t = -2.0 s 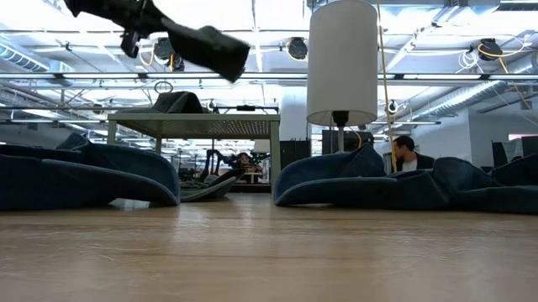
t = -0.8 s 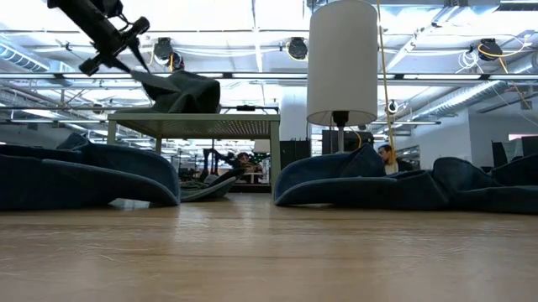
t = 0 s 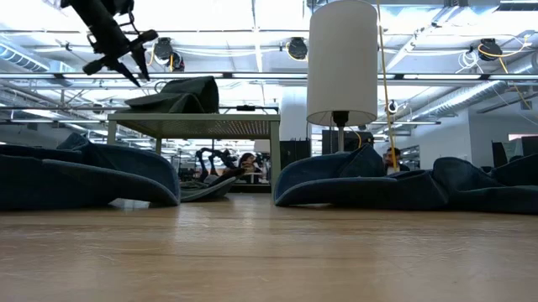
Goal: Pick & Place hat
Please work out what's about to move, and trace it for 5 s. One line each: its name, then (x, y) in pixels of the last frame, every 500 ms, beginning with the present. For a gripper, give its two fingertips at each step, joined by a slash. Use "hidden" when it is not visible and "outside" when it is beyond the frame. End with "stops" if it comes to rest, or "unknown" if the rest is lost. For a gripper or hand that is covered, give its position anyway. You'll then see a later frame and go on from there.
robot's left gripper: (142, 87)/(150, 81) (182, 57)/(188, 49) (197, 84)/(205, 77) (199, 44)/(204, 33) (191, 26)/(198, 10) (129, 60)/(141, 50) (114, 104)/(121, 103) (110, 131)/(110, 134) (99, 151)/(97, 159) (67, 157)/(60, 151) (115, 128)/(129, 120)

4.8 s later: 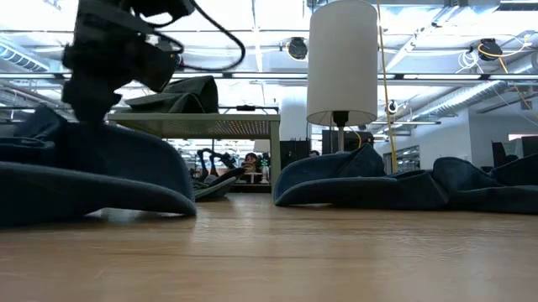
dark green cap: (192, 186) (192, 186) (192, 186) (195, 185) (202, 182) (210, 179) (254, 56) hidden hidden hidden hidden
robot's left gripper: (90, 140)/(93, 133) (122, 127)/(156, 116) (106, 160)/(148, 147) (128, 175)/(163, 165) (145, 190)/(157, 186) (185, 153)/(186, 152) (169, 10)/(169, 8) outside outside outside outside

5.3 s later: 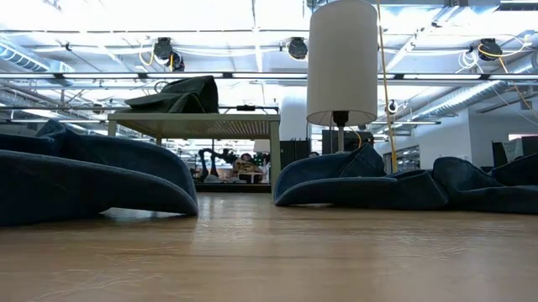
dark green cap: hidden hidden hidden hidden hidden hidden hidden (215, 17) (208, 14) (187, 16) (167, 29)

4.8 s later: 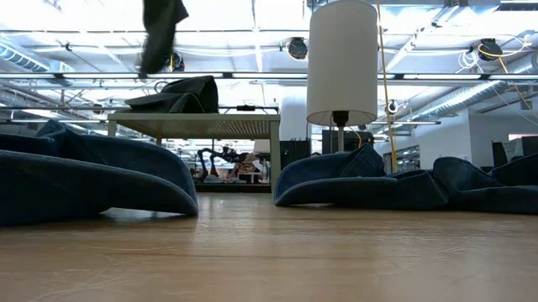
dark green cap: (163, 21) (172, 40) (155, 34) (159, 71) (164, 85) (166, 88) stops
robot's left gripper: outside outside outside (167, 22)/(167, 22) (189, 51)/(189, 51) (203, 70)/(203, 70) (207, 84)/(210, 84) (197, 67)/(216, 63) (192, 8)/outside outside outside
robot's right gripper: outside outside outside outside outside outside outside outside outside (453, 46)/(474, 58) (479, 133)/(500, 131)

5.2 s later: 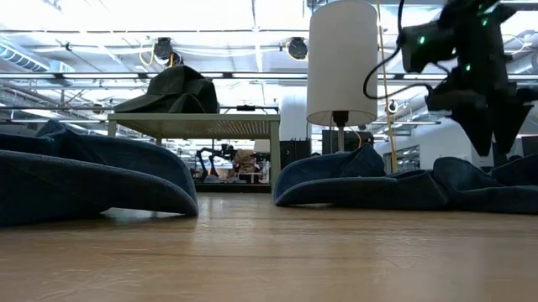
blue denim cap: (486, 186) (488, 187) (496, 189) (491, 106) (432, 13) (361, 2) hidden hidden hidden hidden hidden
robot's right gripper: (488, 152)/(508, 148) (491, 173)/(513, 174) (519, 171)/(520, 172) (481, 74)/(481, 75) outside outside outside outside outside outside outside

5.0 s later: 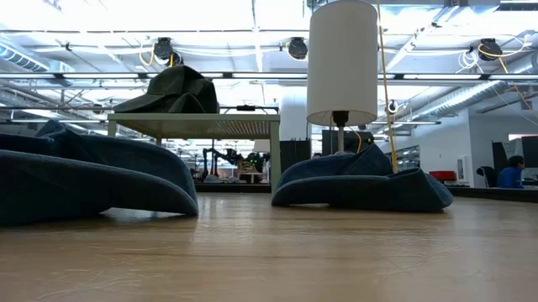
blue denim cap: hidden hidden hidden (240, 6) (237, 37) (239, 70) (239, 92) (236, 96) stops
robot's left gripper: outside outside outside outside outside (240, 42)/(240, 42) (228, 75)/(228, 74) (220, 82)/(222, 79) (210, 85)/(219, 79) (208, 36)/(219, 18) outside

